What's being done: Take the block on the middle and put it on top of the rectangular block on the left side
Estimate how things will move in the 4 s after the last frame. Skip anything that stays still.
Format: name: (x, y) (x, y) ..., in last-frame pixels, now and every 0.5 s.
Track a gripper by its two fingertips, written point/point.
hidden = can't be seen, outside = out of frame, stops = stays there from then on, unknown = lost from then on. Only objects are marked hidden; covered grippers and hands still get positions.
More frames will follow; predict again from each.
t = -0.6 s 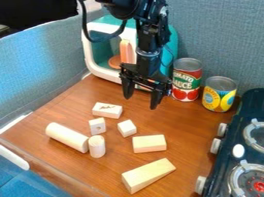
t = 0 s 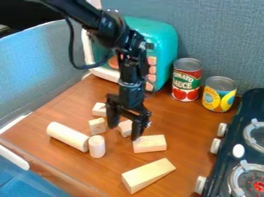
small plain wooden block: (127, 128) (125, 126) (123, 124) (120, 119) (112, 100) (110, 104) stops
black robot gripper: (112, 127)/(134, 140) (112, 127)/(133, 137) (112, 127)/(131, 134) (111, 123)/(128, 127) (103, 105)/(121, 107) (101, 108)/(119, 110) (99, 109)/(119, 111) (94, 109)/(119, 110) (92, 109)/(119, 109)

